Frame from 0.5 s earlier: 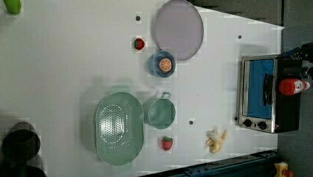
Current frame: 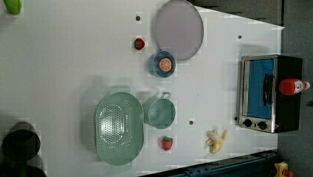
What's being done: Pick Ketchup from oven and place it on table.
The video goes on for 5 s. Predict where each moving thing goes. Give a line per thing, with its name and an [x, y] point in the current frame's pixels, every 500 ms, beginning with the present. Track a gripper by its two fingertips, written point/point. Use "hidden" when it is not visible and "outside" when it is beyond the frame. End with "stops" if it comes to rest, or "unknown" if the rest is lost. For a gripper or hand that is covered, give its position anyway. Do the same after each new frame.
red ketchup bottle: [293, 87] [293, 87] [293, 87] [293, 87] [294, 88] [295, 91] [298, 87] [304, 85] [308, 76] [289, 68] [247, 80]
black robot gripper: outside outside outside outside [301, 79]/[300, 102] [299, 80]/[298, 101] [301, 78]/[301, 95] [306, 77]/[307, 93] [310, 76]/[311, 93] outside [242, 77]/[252, 90]

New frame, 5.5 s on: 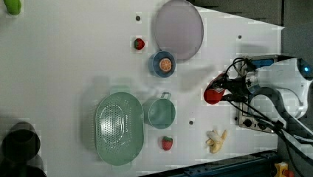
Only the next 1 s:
red ketchup bottle: [216, 89] [206, 94] [206, 95]
black robot gripper: [212, 86]/[222, 99] [203, 88]/[216, 102] [210, 84]/[223, 99]

